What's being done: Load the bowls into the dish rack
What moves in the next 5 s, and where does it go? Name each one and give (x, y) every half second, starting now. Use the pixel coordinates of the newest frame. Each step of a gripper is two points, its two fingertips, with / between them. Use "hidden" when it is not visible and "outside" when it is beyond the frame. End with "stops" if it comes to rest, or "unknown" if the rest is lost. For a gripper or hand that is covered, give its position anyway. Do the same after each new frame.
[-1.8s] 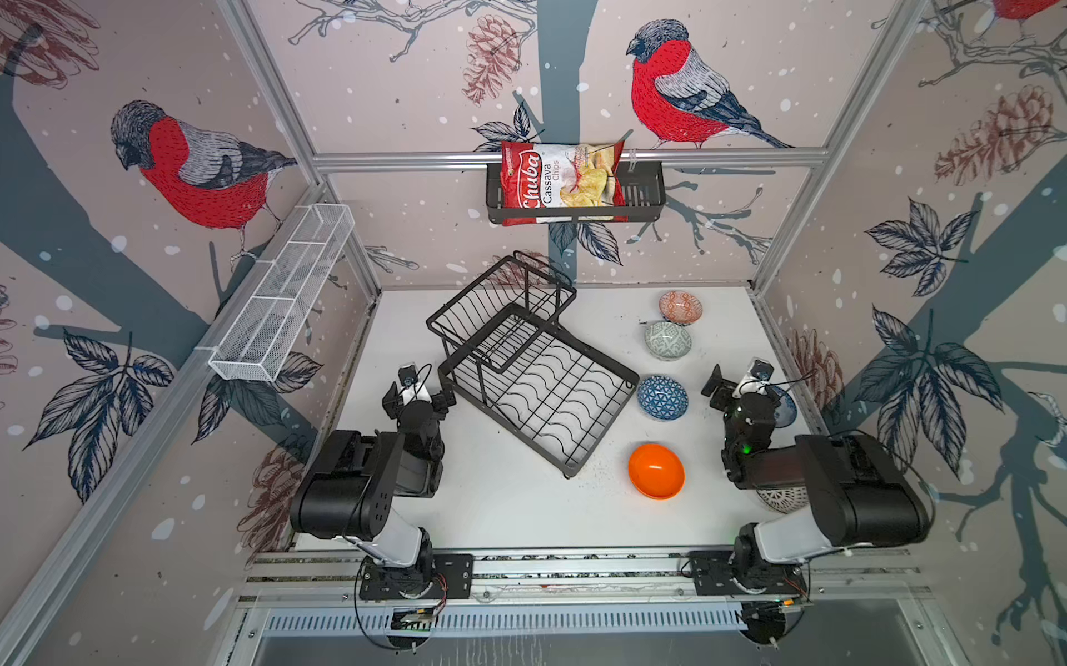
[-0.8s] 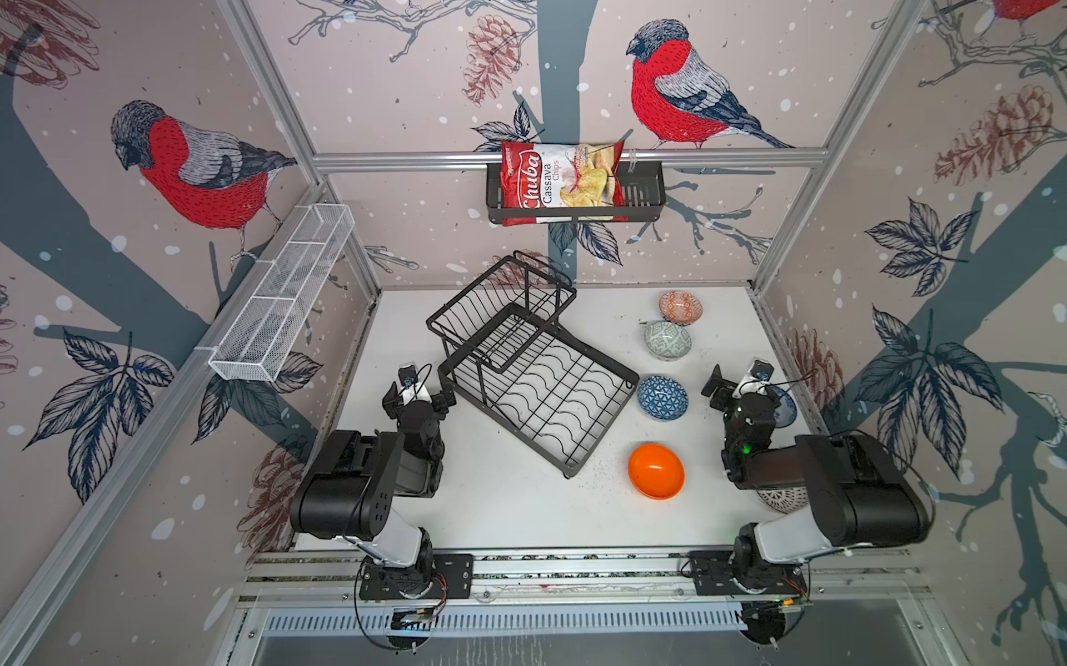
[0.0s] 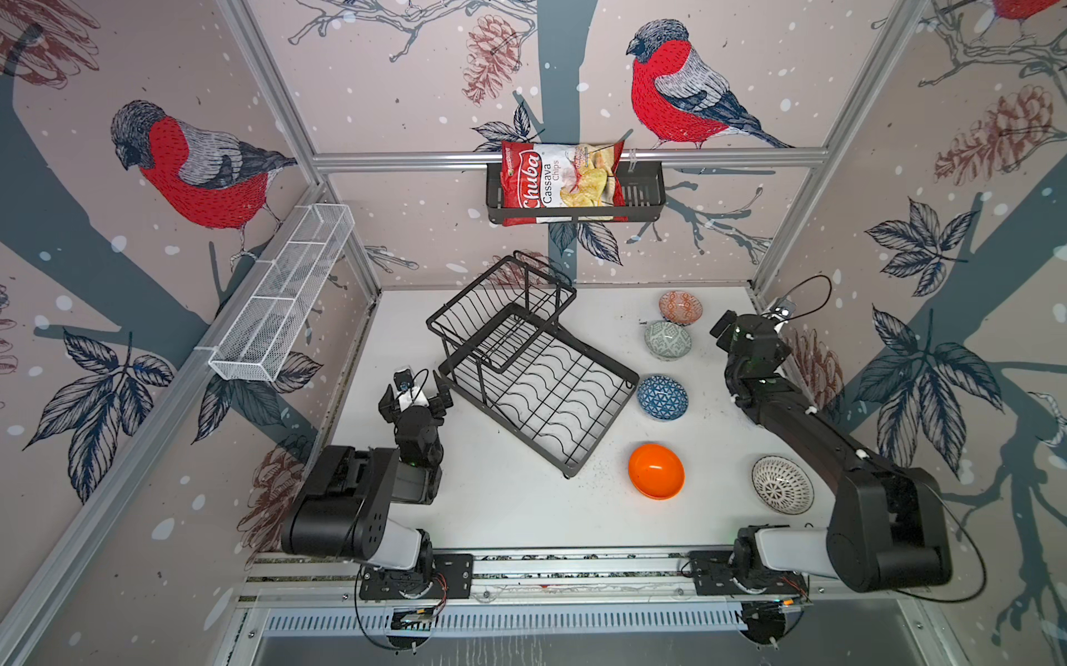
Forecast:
black wire dish rack: (532, 361) (532, 361) (532, 361) (532, 361) (524, 356) (505, 355) (499, 347) (502, 333) (502, 327) (512, 330) (518, 333)
robot's left gripper: (391, 385)/(432, 372) (372, 378)/(410, 352) (419, 426)/(447, 398) (441, 433)/(466, 406) (446, 438)/(470, 411) (448, 444)/(473, 416) (450, 445)/(476, 419) (452, 437)/(478, 412) (454, 441)/(481, 417) (460, 444)/(488, 420) (467, 435)/(496, 412)
robot's right gripper: (732, 314)/(771, 338) (660, 334)/(697, 354) (603, 384)/(640, 401) (599, 408)/(629, 422) (595, 410)/(610, 416) (588, 390)/(592, 391) (591, 359)/(592, 359) (593, 340)/(594, 340) (587, 333)/(588, 333) (593, 330)/(594, 330) (598, 331)/(603, 330)

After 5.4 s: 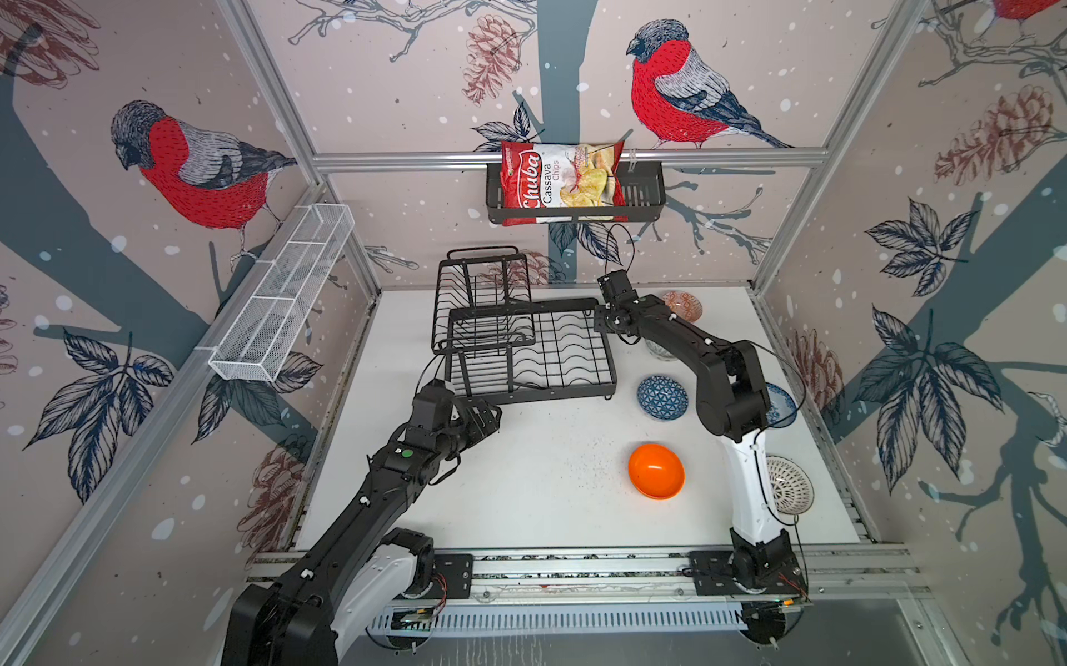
dark blue patterned bowl: (662, 396) (662, 396) (662, 396) (662, 396) (662, 396) (662, 396) (663, 396) (664, 388) (664, 366) (648, 370) (639, 375)
robot's left gripper: (469, 431)/(500, 411) (487, 422)/(520, 407) (523, 408)/(560, 396) (550, 404)/(588, 395) (579, 402)/(618, 397) (583, 407)/(623, 402) (583, 411)/(623, 406) (603, 398)/(638, 394) (612, 383)/(641, 379) (614, 377)/(627, 375) (612, 381)/(615, 380)
robot's right gripper: (597, 320)/(615, 321) (610, 306)/(647, 314) (645, 341)/(683, 356) (668, 382)/(706, 401) (669, 404)/(697, 418) (674, 410)/(692, 420) (675, 410)/(683, 414) (682, 402)/(685, 403) (681, 374)/(684, 375) (663, 377)/(665, 378) (653, 382)/(656, 383)

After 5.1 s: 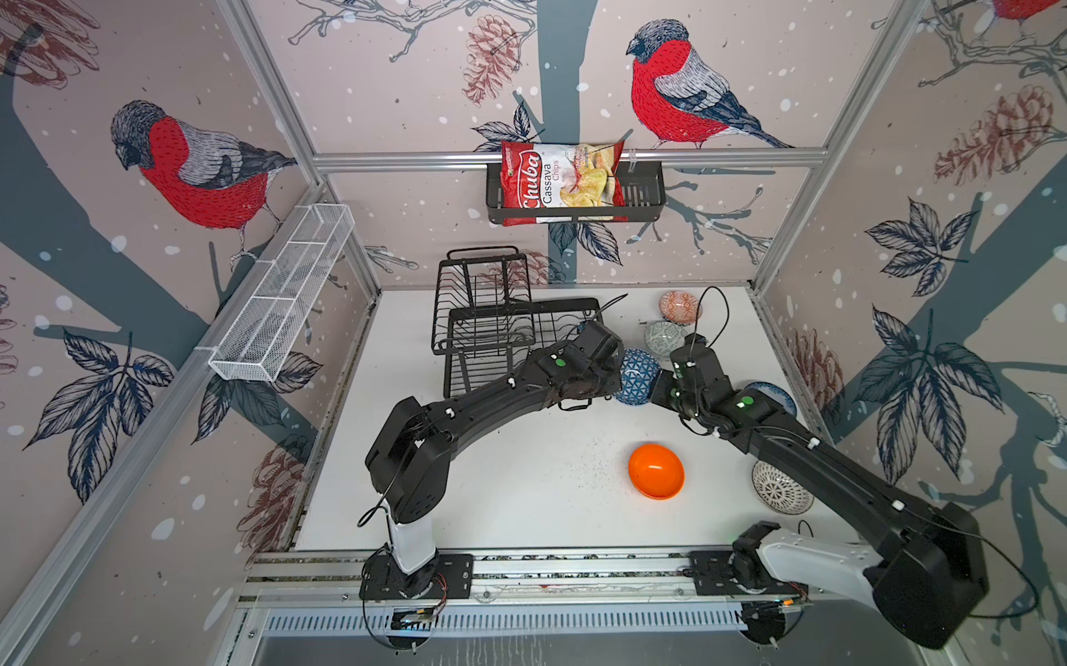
dark blue patterned bowl: (637, 376) (631, 377) (620, 364) (606, 338) (595, 308) (591, 292) (588, 296) (581, 298) (577, 299) (588, 300) (611, 305)
robot's left gripper: (611, 382)/(614, 381) (607, 383)/(610, 383) (595, 371)/(598, 370) (580, 342)/(583, 341) (563, 312)/(566, 311) (562, 291)/(565, 290) (563, 299)/(567, 298) (558, 300)/(561, 300) (553, 305)/(556, 305) (554, 306)/(566, 304) (527, 312)/(573, 302)
robot's right gripper: (652, 382)/(655, 383) (638, 367)/(655, 375) (627, 351)/(662, 370) (637, 317)/(669, 343) (640, 278)/(657, 315) (614, 260)/(618, 303) (596, 251)/(595, 285) (588, 263)/(587, 274) (578, 269)/(578, 273) (589, 270)/(588, 273) (612, 275)/(611, 279)

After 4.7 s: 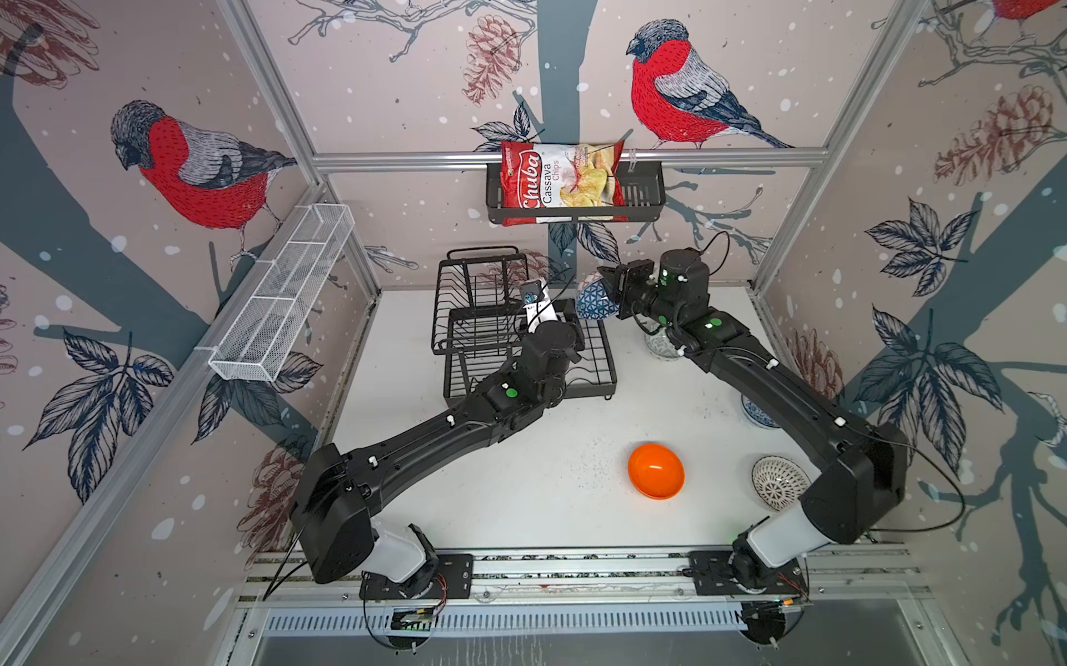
dark blue patterned bowl: (597, 300) (620, 308) (608, 323) (578, 329) (553, 321) (541, 320) (532, 320) stops
robot's left gripper: (543, 306)/(570, 301) (528, 311)/(575, 302) (508, 301)/(554, 292) (506, 301)/(548, 296) (491, 304)/(533, 301) stops
robot's right gripper: (599, 268)/(599, 271) (624, 281)/(624, 284) (610, 299)/(610, 302) (575, 310)/(576, 312) (549, 305)/(549, 307) (535, 299)/(535, 301) (522, 301)/(522, 303) (518, 305)/(518, 307) (512, 302)/(512, 304) (516, 304)/(516, 306) (522, 306)/(522, 308)

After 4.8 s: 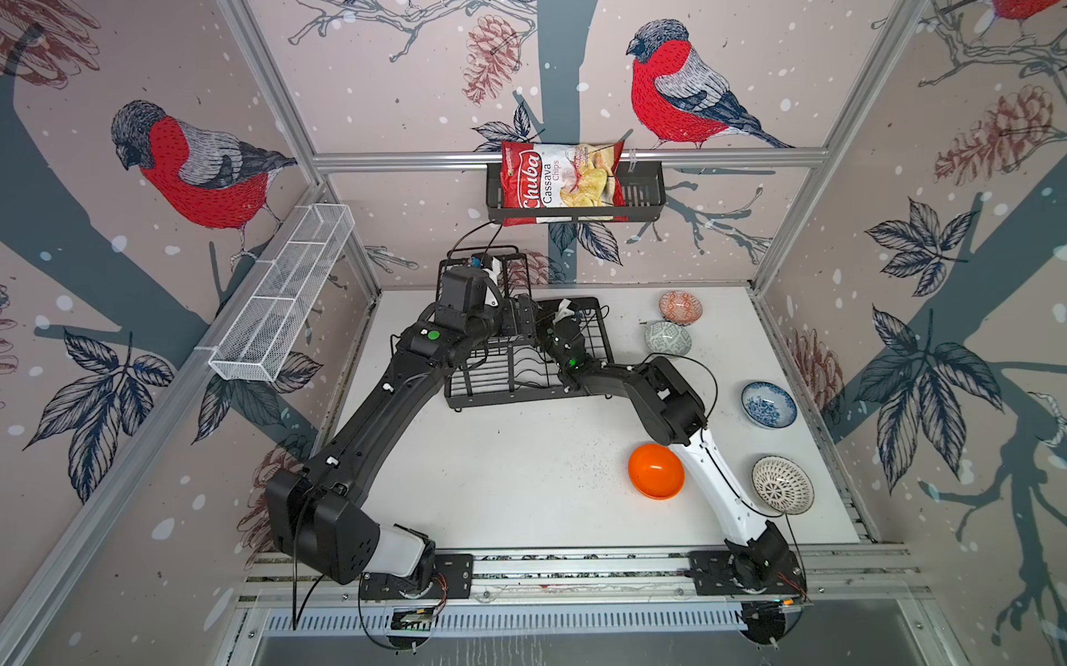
robot's right gripper: (520, 305)/(520, 307) (524, 307)/(523, 309) (524, 306)/(524, 310) (526, 306)/(525, 312) (528, 304)/(527, 312) (528, 303)/(527, 311) (530, 304)/(529, 312) (534, 305)/(532, 313) (539, 306)/(538, 314) (552, 304)/(551, 312) (569, 301)/(571, 313)

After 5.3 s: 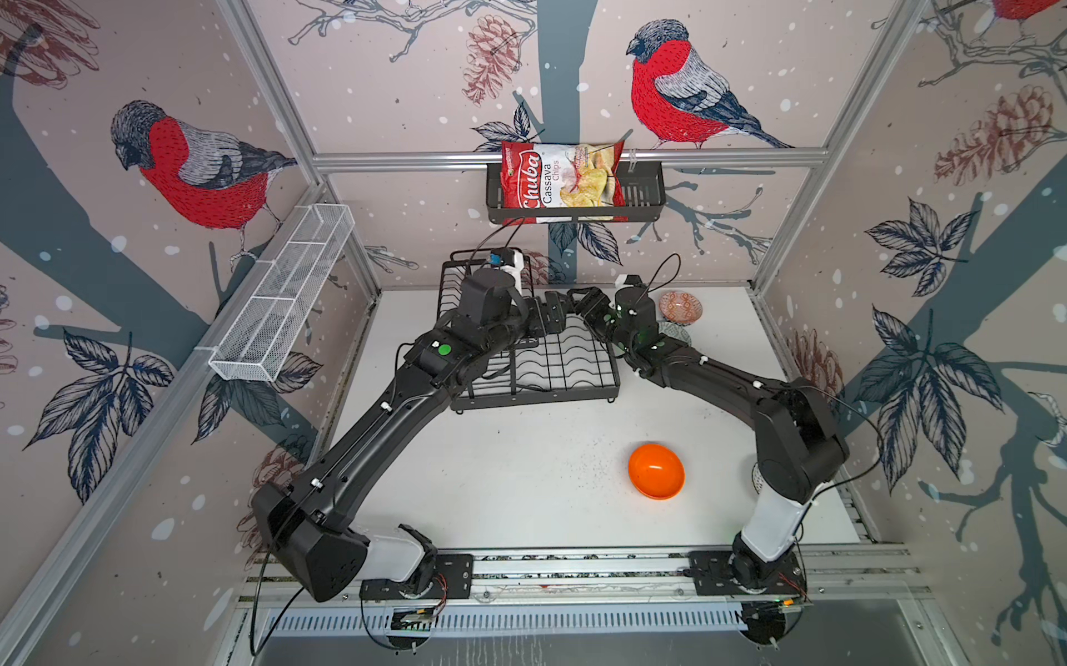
orange bowl: (655, 470) (655, 470) (655, 470) (655, 470) (655, 470) (655, 470) (653, 464) (649, 443) (649, 419) (645, 397) (641, 375)
robot's left gripper: (524, 304)/(567, 299) (575, 316)/(623, 316) (584, 345)/(630, 347) (581, 375)/(625, 375) (586, 394)/(630, 393) (589, 394)/(632, 392) (599, 386)/(642, 384) (603, 385)/(647, 383) (600, 378)/(642, 372) (613, 376)/(645, 368) (612, 377)/(636, 373)
robot's right gripper: (570, 291)/(582, 309) (620, 301)/(648, 324) (662, 360)/(701, 380) (680, 407)/(716, 432) (661, 442)/(696, 464) (657, 455)/(685, 471) (661, 455)/(674, 462) (666, 449)/(670, 451) (668, 427)/(671, 428) (658, 390)/(661, 391) (654, 377)/(656, 378)

